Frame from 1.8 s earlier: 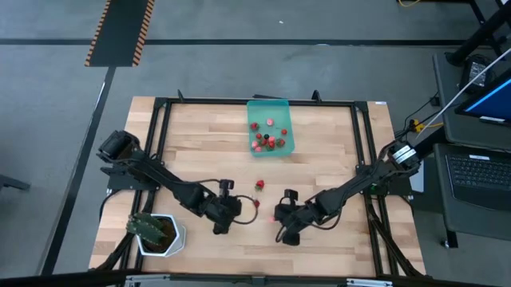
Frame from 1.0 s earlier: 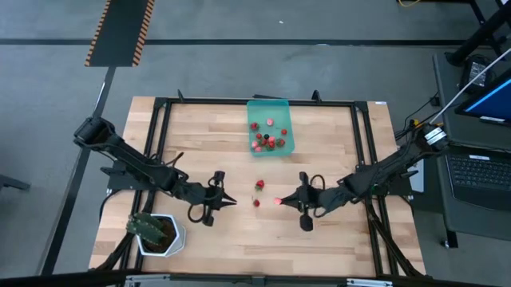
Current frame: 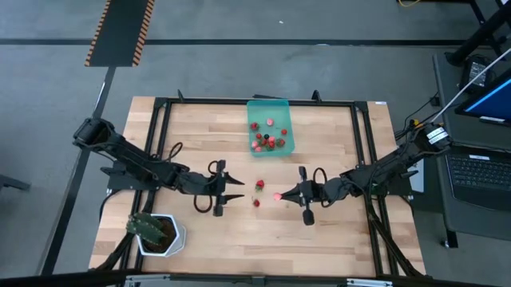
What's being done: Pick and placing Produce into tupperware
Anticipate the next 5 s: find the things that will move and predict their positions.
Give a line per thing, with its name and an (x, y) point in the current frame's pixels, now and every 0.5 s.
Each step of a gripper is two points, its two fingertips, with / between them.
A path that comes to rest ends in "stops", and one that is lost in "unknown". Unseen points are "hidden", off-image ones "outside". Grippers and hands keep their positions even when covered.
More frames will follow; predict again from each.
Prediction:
pink berry: (277, 196) (270, 193) (264, 192) (257, 192) (257, 192) (258, 191) (258, 190) (258, 167) (259, 154) hidden hidden
robot's left gripper: (245, 185)/(244, 195) (252, 185)/(251, 196) (258, 183)/(257, 194) (258, 187)/(256, 198) (257, 189)/(257, 195) (257, 193)/(257, 194) (258, 189)/(257, 191) (259, 171)/(259, 172) (257, 146)/(258, 147) (266, 138)/(266, 139) (265, 138)/(265, 139)
robot's right gripper: (279, 197)/(279, 197) (272, 192)/(272, 192) (265, 194)/(265, 194) (259, 193)/(259, 193) (259, 193)/(259, 193) (259, 194)/(259, 192) (260, 199)/(259, 188) (274, 201)/(272, 189) (281, 203)/(278, 192) stops

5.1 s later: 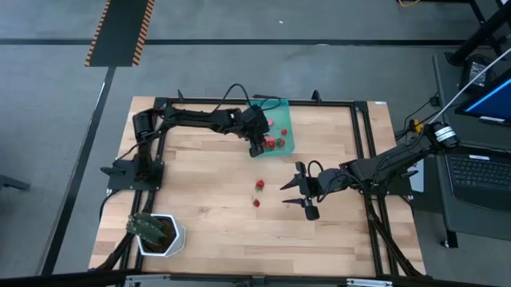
robot's left gripper: (264, 139)/(265, 140) (266, 135)/(266, 138) (265, 135)/(266, 142) (268, 152)/(268, 160) (251, 179)/(249, 186) (235, 187)/(233, 195) (230, 197)/(227, 205) stops
robot's right gripper: (283, 202)/(281, 190) (283, 202)/(280, 190) (283, 202)/(280, 190) (283, 204)/(281, 192) (282, 203)/(280, 192) (282, 203)/(280, 192) (277, 203)/(276, 192) (275, 197)/(274, 187) (267, 196)/(266, 185) (265, 192)/(263, 182) (262, 190)/(260, 180)

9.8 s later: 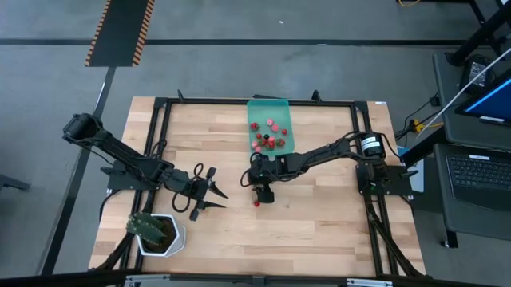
red strawberry: hidden hidden (255, 183) (261, 178) (272, 171) (277, 174) (280, 169) (283, 163) (287, 152) (282, 142) (278, 135)
robot's right gripper: (253, 190)/(252, 176) (253, 186)/(253, 180) (255, 187)/(254, 180) (258, 183)/(258, 176) (270, 173)/(271, 166) (274, 178)/(275, 171) (279, 185)/(278, 177) (279, 168)/(281, 161) (283, 155)/(287, 149) (279, 146)/(283, 140) (278, 138)/(281, 133)

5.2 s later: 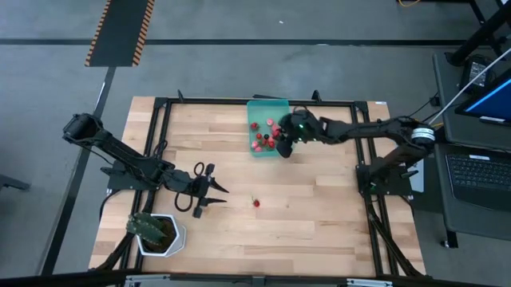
red strawberry: (276, 133) (267, 129) (266, 127) (265, 125) hidden hidden (262, 130) stops
robot's left gripper: (229, 193)/(227, 201) (229, 193)/(227, 201) (229, 193)/(227, 201) (229, 193)/(227, 201) (229, 193)/(227, 201) (229, 193)/(227, 201) (229, 192)/(228, 200) (231, 191)/(229, 199) (239, 183)/(238, 191) (251, 191)/(250, 198) (255, 198)/(252, 205)
robot's right gripper: (274, 137)/(277, 132) (266, 133)/(268, 128) (264, 131)/(266, 126) (264, 129)/(266, 124) (262, 130)/(268, 122) (262, 133)/(268, 126) (262, 149)/(264, 138) (292, 162)/(292, 147) (304, 169)/(304, 155) (304, 171)/(304, 158) (305, 174)/(304, 161)

